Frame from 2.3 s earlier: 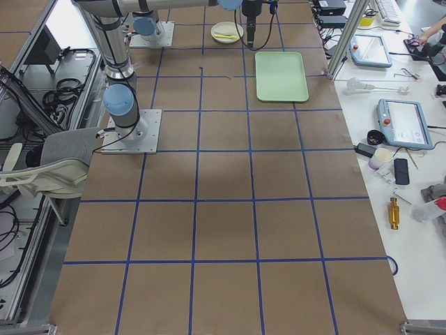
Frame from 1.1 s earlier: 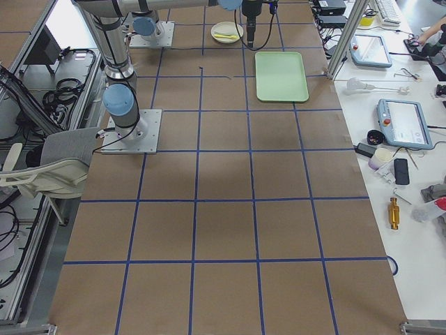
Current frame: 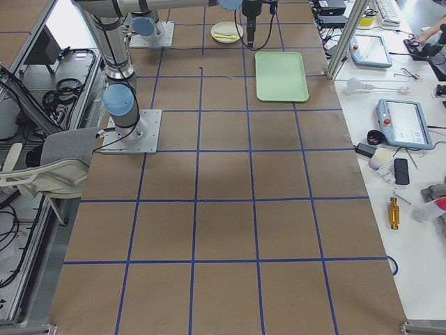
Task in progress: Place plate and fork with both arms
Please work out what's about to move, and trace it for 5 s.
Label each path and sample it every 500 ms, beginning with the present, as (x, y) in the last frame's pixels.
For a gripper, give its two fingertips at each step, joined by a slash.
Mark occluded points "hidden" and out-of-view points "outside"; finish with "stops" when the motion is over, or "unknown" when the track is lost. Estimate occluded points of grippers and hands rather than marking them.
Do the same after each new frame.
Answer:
robot's left gripper: outside outside outside outside outside (223, 3)/(223, 11) (223, 14)/(222, 21) (223, 21)/(223, 27) (223, 25)/(223, 28) (224, 26)/(224, 27) (227, 23)/(227, 23)

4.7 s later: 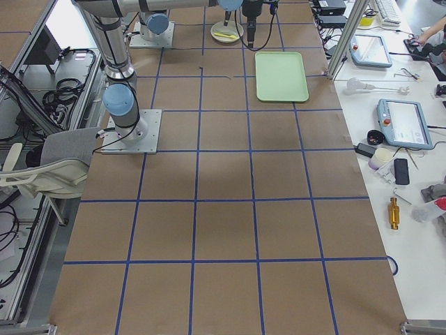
cream round plate: (227, 31) (231, 27) (238, 22) (252, 21) (266, 28) (279, 36) (280, 51) (281, 66) (281, 69) stops
yellow fork: (225, 36) (230, 31) (238, 26) (250, 25) (264, 33) (276, 43) (277, 57) (279, 71) (278, 74) stops
pale green spoon: (226, 33) (231, 28) (238, 24) (251, 22) (265, 30) (277, 39) (278, 54) (279, 68) (279, 71) stops
robot's left gripper: (225, 25)/(225, 26) (229, 19)/(229, 19) (235, 13)/(235, 13) (248, 10)/(248, 10) (267, 13)/(267, 13) (278, 31)/(278, 31) (281, 50)/(281, 51) (277, 57)/(278, 58) (276, 59)/(276, 59) (275, 55)/(276, 58) (274, 31)/(276, 37)

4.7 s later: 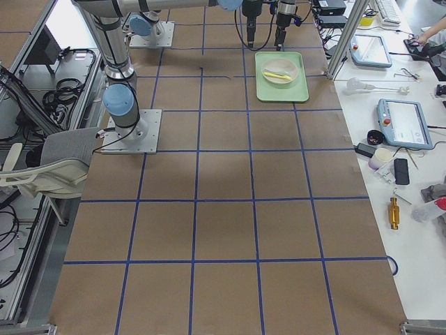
robot's left gripper: (275, 47)/(277, 51) (271, 16)/(274, 23) outside outside outside outside outside outside outside outside outside
robot's right gripper: (251, 35)/(251, 47) (252, 34)/(251, 47) (260, 36)/(260, 49) (271, 41)/(271, 53) (282, 53)/(282, 64) (286, 63)/(283, 74) (283, 68)/(280, 78) (281, 70)/(279, 77) (280, 71)/(278, 77) (278, 73)/(276, 78) (275, 75)/(274, 80)

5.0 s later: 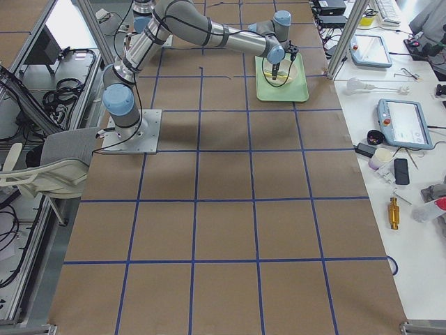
yellow fork: (278, 75) (278, 75) (278, 75) (278, 74) (278, 73) (279, 79) (279, 88) stops
robot's right gripper: (275, 75)/(274, 80) (275, 75)/(274, 79) (275, 75)/(274, 79) (275, 75)/(274, 78) (275, 73)/(275, 76) (281, 76)/(281, 78) (276, 87)/(277, 90) (276, 88)/(276, 91) (276, 81)/(278, 92) (275, 70)/(277, 82) (268, 52)/(270, 65)

